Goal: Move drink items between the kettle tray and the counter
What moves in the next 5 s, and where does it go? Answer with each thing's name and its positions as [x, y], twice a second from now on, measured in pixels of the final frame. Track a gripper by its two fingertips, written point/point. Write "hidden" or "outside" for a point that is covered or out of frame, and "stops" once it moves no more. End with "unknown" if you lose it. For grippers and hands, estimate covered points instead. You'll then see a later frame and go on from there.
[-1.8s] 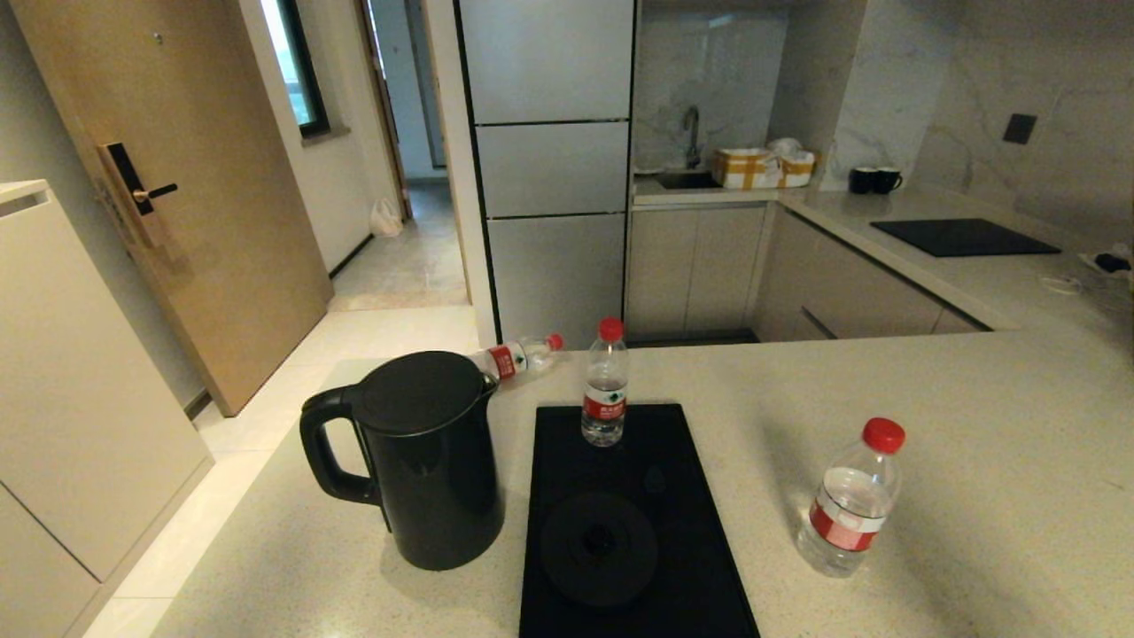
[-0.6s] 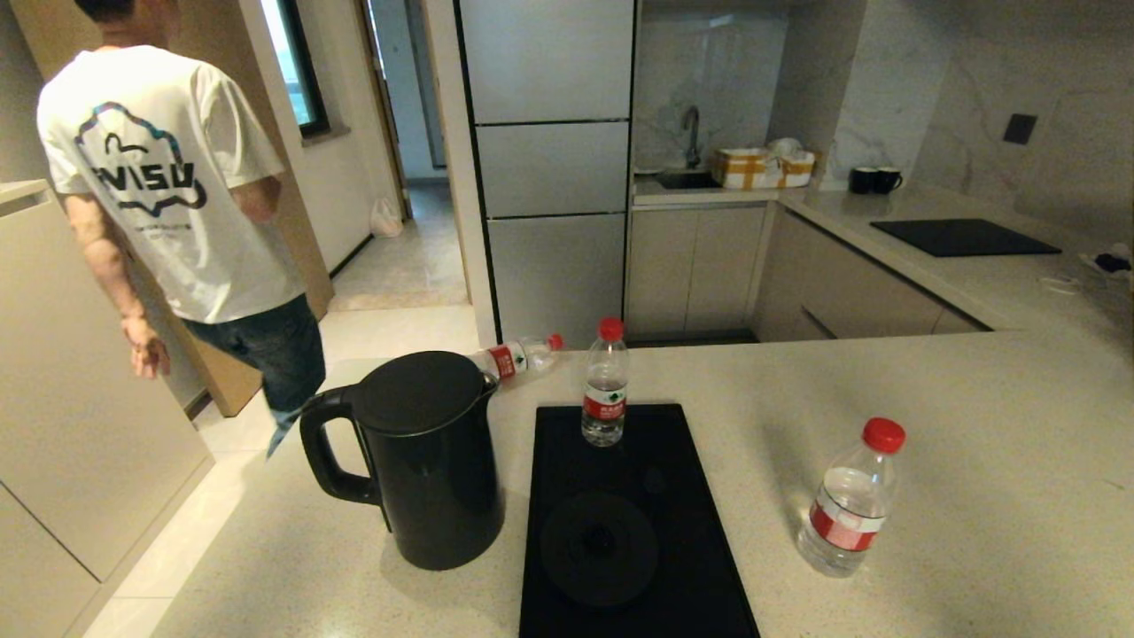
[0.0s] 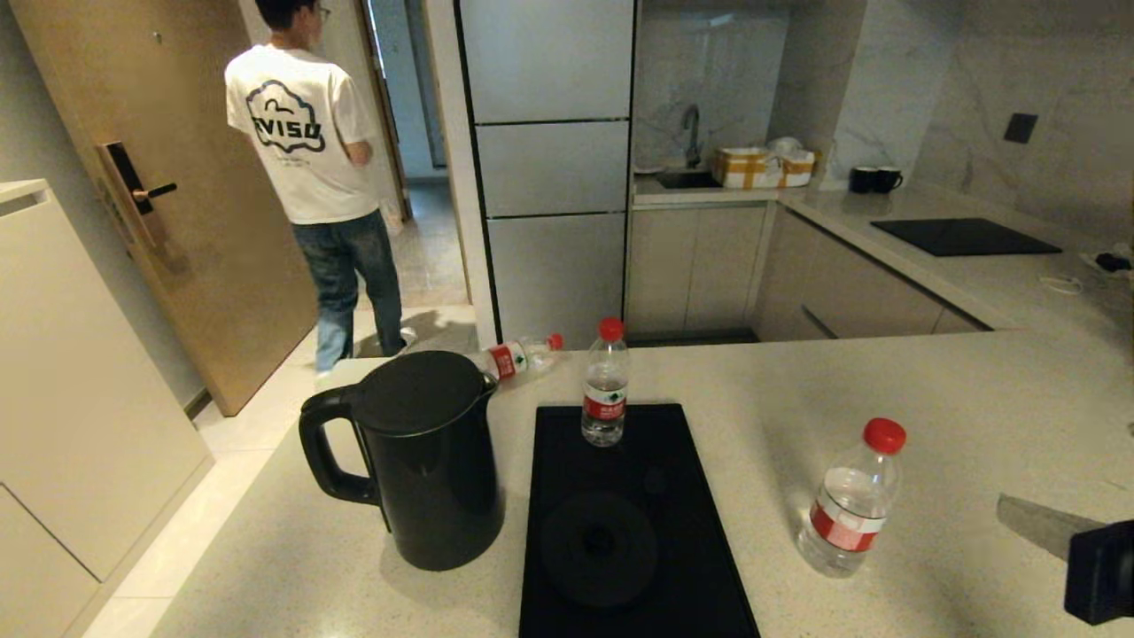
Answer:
clear water bottle with red cap: [849, 500] [849, 500] [849, 498] [849, 498] [848, 498] [844, 492] [829, 478] [773, 416] [726, 378] [692, 362] [676, 380]
robot's right gripper: [994, 500]/[997, 499] [919, 512]/[939, 506] [862, 499]/[921, 484] [837, 495]/[909, 481] [806, 485]/[879, 468] [801, 482]/[847, 472] [802, 476]/[837, 469] [735, 387]/[770, 380] [694, 339]/[727, 332] [670, 352]/[701, 345] [649, 371]/[679, 365]

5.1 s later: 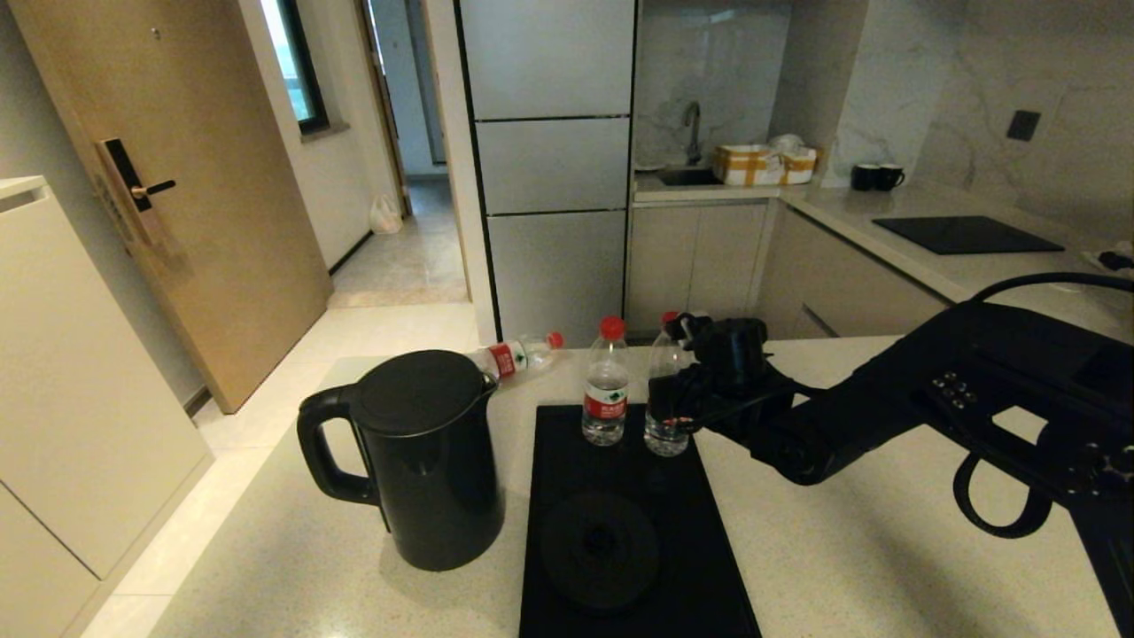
robot's right gripper: [646, 374]/[677, 368] [645, 380]/[675, 374] [636, 385]/[687, 373] [649, 416]/[709, 399] [732, 388]/[805, 374] [1009, 389]/[1076, 388] outside outside outside outside outside

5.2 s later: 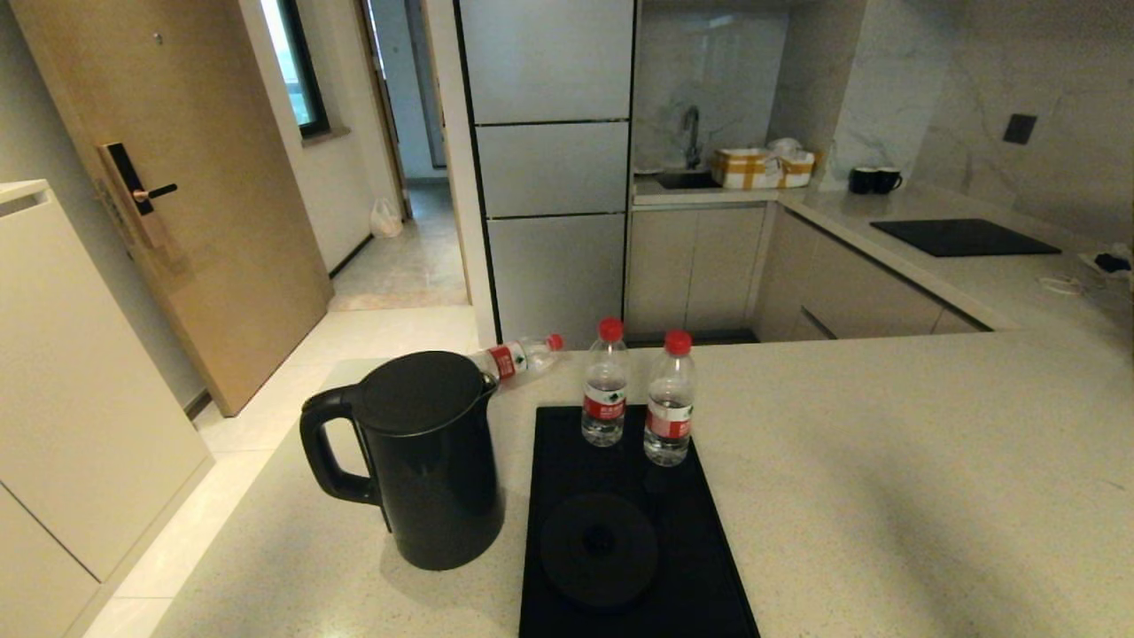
robot's left gripper: outside outside [87, 615]/[93, 616] [253, 504]/[257, 505] [299, 437]/[306, 437] [275, 453]/[340, 451] [263, 457]/[350, 454] [256, 460]/[353, 455] [265, 454]/[362, 447] [269, 440]/[362, 431] [267, 439]/[360, 429]

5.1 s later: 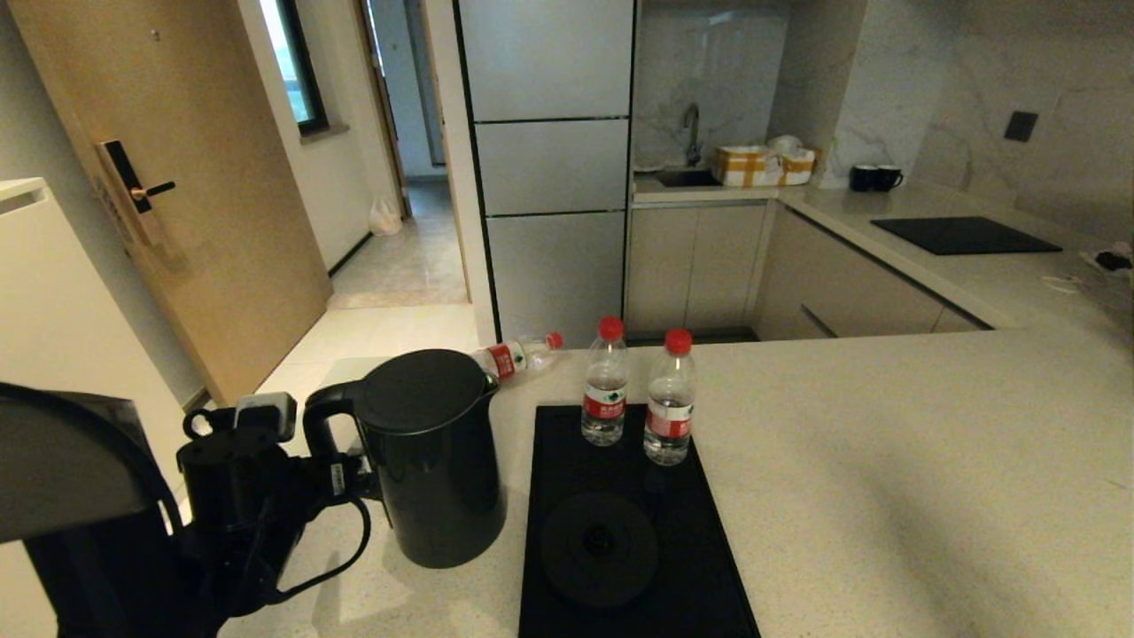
black electric kettle: [423, 454] [427, 452] [429, 452] [431, 452] [431, 452] [429, 452] [427, 455] [432, 453] [452, 453] [504, 457] [554, 463]
robot's left gripper: [269, 439]/[361, 428] [281, 438]/[369, 428] [286, 435]/[374, 426] [289, 434]/[377, 427] [310, 435]/[372, 431] [334, 435]/[350, 434] [333, 437]/[349, 436] [327, 412]/[344, 412] [336, 403]/[354, 403] [402, 399]/[420, 400] [454, 410]/[471, 411]

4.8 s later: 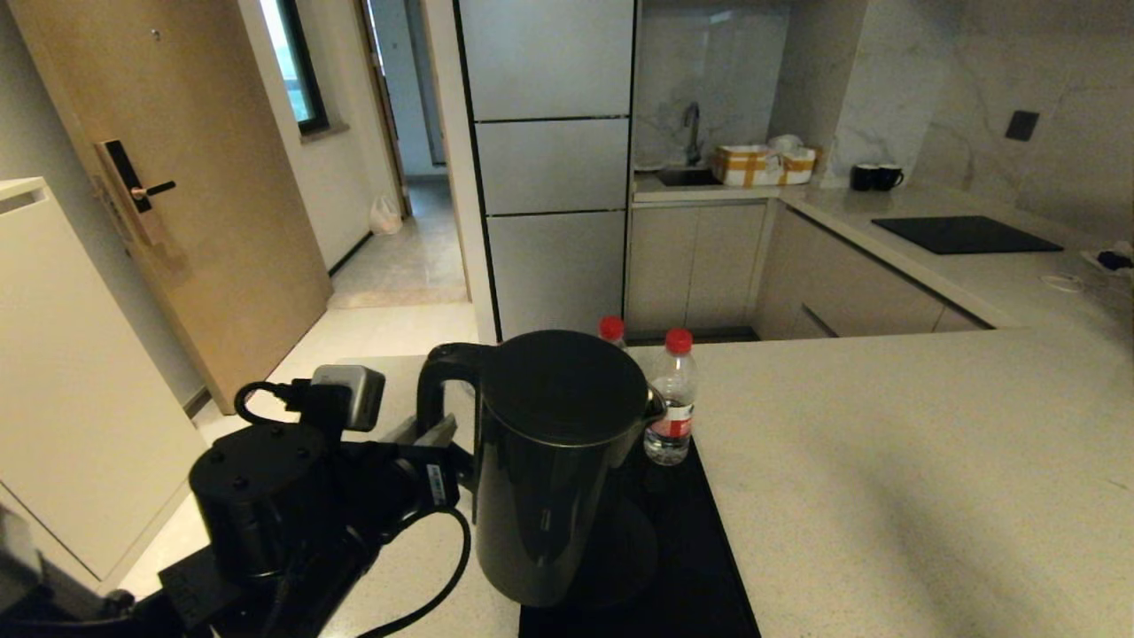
black electric kettle: [544, 461] [569, 465] [594, 470] [583, 468] [586, 467] [591, 465] [594, 463] [594, 463] [598, 463] [608, 463] [611, 464]
robot's left gripper: [435, 402]/[452, 403] [478, 418]/[495, 419] [493, 431]/[509, 433] [486, 441]/[502, 443] [485, 432]/[502, 435] [491, 444]/[508, 447] [498, 454]/[514, 459] [500, 456]/[516, 460] [487, 452]/[530, 464] [478, 436]/[549, 454] [464, 424]/[548, 445]

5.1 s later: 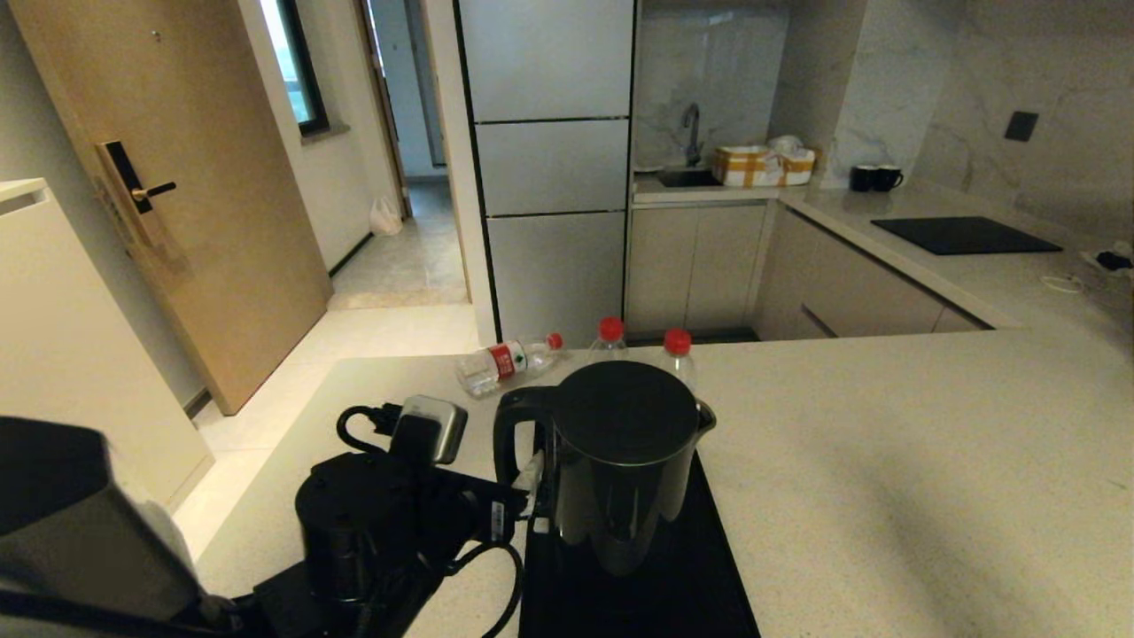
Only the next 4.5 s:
robot's left gripper: [458, 422]/[545, 444] [420, 402]/[519, 427] [325, 395]/[390, 405] outside outside outside outside stops

